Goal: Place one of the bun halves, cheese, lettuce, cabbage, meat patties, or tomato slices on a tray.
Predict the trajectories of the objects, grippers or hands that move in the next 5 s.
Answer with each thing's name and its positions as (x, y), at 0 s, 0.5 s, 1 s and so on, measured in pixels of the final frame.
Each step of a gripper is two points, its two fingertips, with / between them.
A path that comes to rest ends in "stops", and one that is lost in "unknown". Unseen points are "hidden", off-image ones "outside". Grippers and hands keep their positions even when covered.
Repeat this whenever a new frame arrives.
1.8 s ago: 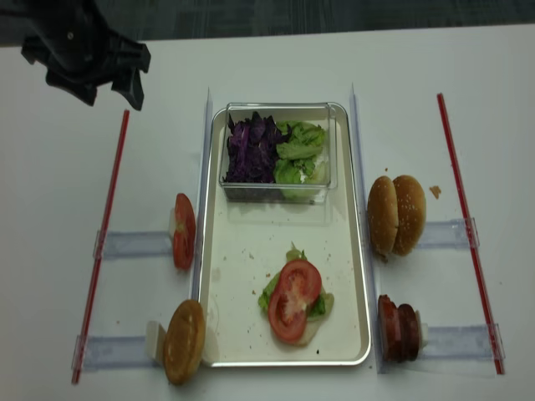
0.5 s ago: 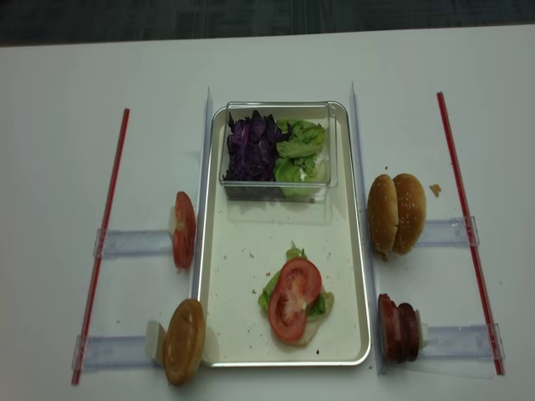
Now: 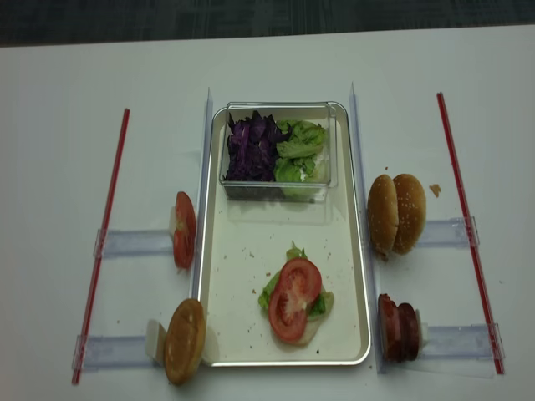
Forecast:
black robot gripper: outside (0, 302)/(8, 307) (0, 361)/(48, 366) (0, 365)/(55, 371) (0, 361)/(62, 367) (0, 354)/(64, 360) (0, 354)/(62, 360) (0, 353)/(58, 359) (0, 357)/(51, 362) (0, 356)/(47, 362) (0, 356)/(47, 361)

